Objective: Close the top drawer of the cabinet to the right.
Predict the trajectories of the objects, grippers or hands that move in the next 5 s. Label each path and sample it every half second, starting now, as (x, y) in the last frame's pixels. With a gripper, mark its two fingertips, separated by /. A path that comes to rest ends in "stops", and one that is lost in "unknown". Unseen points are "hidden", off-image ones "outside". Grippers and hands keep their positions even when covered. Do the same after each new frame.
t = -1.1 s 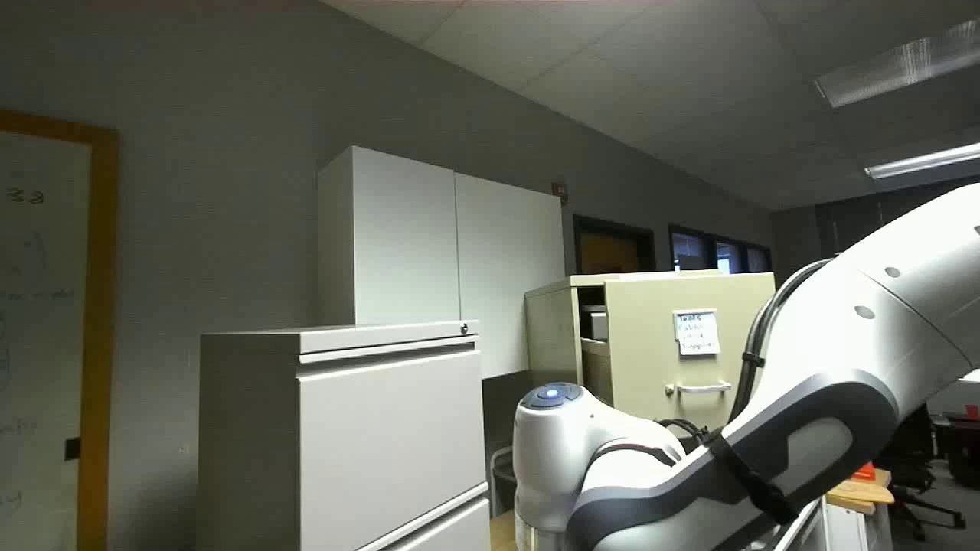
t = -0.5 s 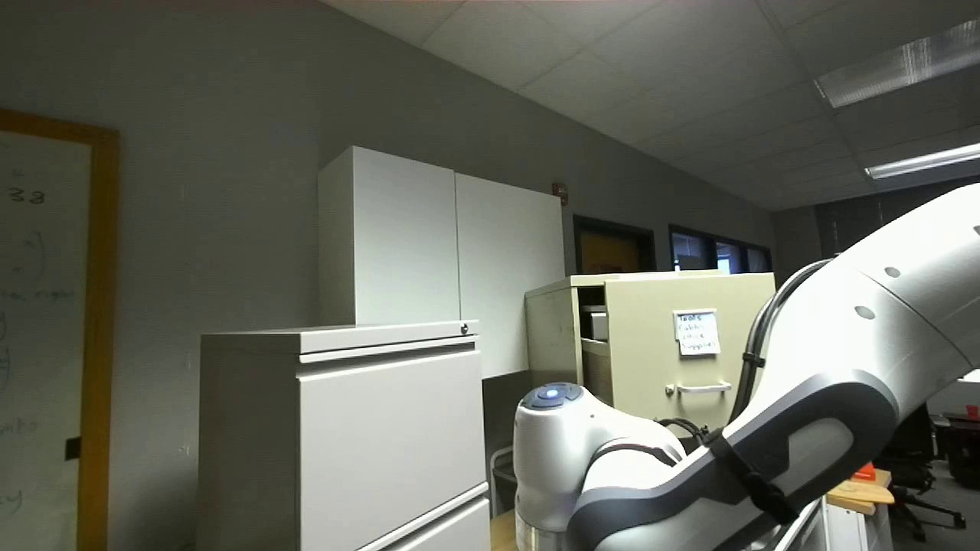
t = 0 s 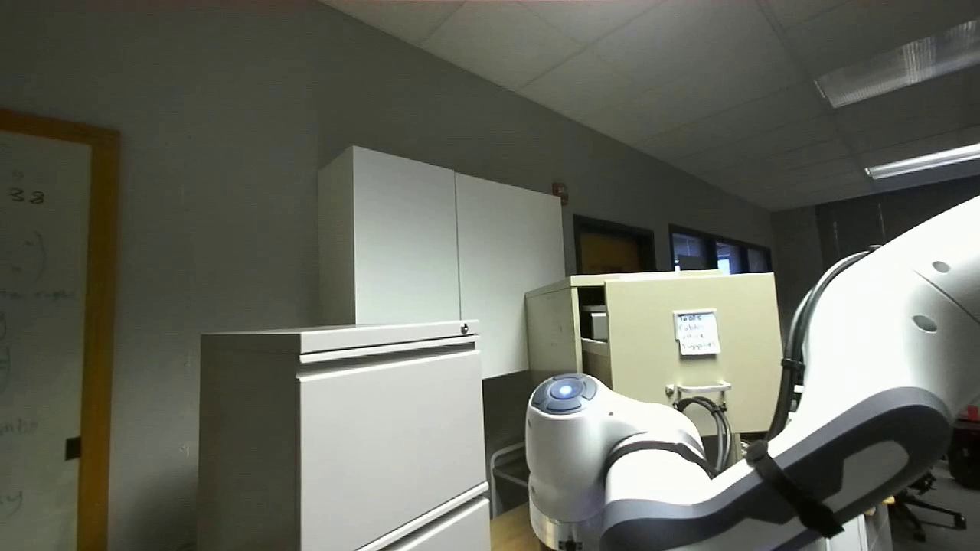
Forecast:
beige file drawer with paper label: (678, 355) (678, 355) (678, 355) (678, 355) (678, 355) (678, 355) (677, 354) (675, 353) (668, 350) (660, 348) (655, 346)
robot gripper: outside outside (651, 499)/(689, 502) (674, 430)/(712, 431) (685, 393)/(718, 398) (690, 373)/(716, 384) (685, 361)/(706, 375) (674, 353)/(692, 368) (657, 346)/(675, 361) (646, 343)/(664, 357) (640, 341)/(657, 355)

